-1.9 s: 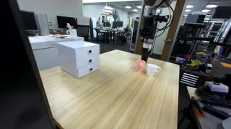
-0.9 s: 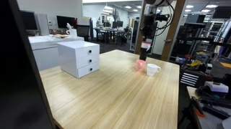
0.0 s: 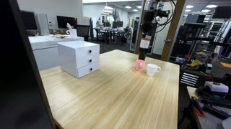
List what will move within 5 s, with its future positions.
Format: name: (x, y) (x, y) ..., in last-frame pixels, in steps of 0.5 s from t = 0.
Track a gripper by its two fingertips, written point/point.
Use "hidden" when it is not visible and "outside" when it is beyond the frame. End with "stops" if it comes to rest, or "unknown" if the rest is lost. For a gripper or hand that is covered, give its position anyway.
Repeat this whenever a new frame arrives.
white mug with nested red and teal cups: (145, 42) (146, 43) (147, 44) (146, 42) (143, 36) (139, 36) (137, 40) (136, 43) (136, 47) (138, 54) (141, 58)
pink cup: (140, 65) (140, 65) (140, 65) (140, 65) (140, 65) (140, 65) (140, 65) (140, 65) (140, 65) (142, 67) (145, 67)
gripper: (144, 38)/(144, 38) (145, 37)/(144, 37) (146, 42)/(146, 42) (145, 38)/(145, 38) (142, 30)/(142, 30) (138, 30)/(138, 30) (135, 33)/(135, 33) (134, 36)/(133, 36) (133, 39)/(132, 40) (137, 49)/(137, 49) (140, 52)/(139, 52)

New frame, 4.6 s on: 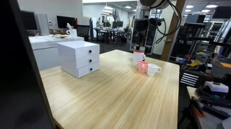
white mug with nested red and teal cups: (139, 55) (141, 58) (143, 59) (138, 54) (135, 54) (133, 55) (131, 57) stops
gripper: (138, 50)/(138, 50) (140, 53)/(140, 53) (142, 55)/(142, 55) (136, 49)/(136, 49) (135, 47)/(134, 47) (131, 48)/(131, 48) (129, 48)/(127, 49) (133, 38)/(128, 39) (146, 42)/(139, 44) (149, 49)/(143, 50) (148, 51)/(146, 51)

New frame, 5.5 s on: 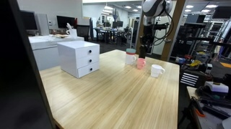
gripper: (148, 49)/(144, 49) (149, 45)/(141, 46) (147, 44)/(140, 45) (144, 48)/(138, 49) (139, 44)/(137, 44) (138, 44)/(138, 44) (141, 43)/(136, 44) (143, 43)/(136, 44) (144, 47)/(136, 48) (142, 49)/(138, 50) (142, 51)/(142, 51)

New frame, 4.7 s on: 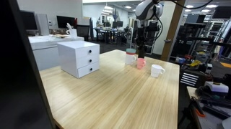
tall black cup: (142, 53) (144, 53) (141, 48) (134, 43) (130, 41) (127, 39) (130, 46) (134, 57) (135, 62) stops
gripper: (141, 50)/(139, 50) (143, 51)/(142, 51) (139, 44)/(139, 44) (133, 39)/(133, 39) (128, 29)/(128, 29) (125, 27)/(124, 27) (131, 41)/(131, 41) (136, 54)/(136, 54) (138, 56)/(138, 58) (138, 45)/(139, 48) (139, 34)/(138, 36)

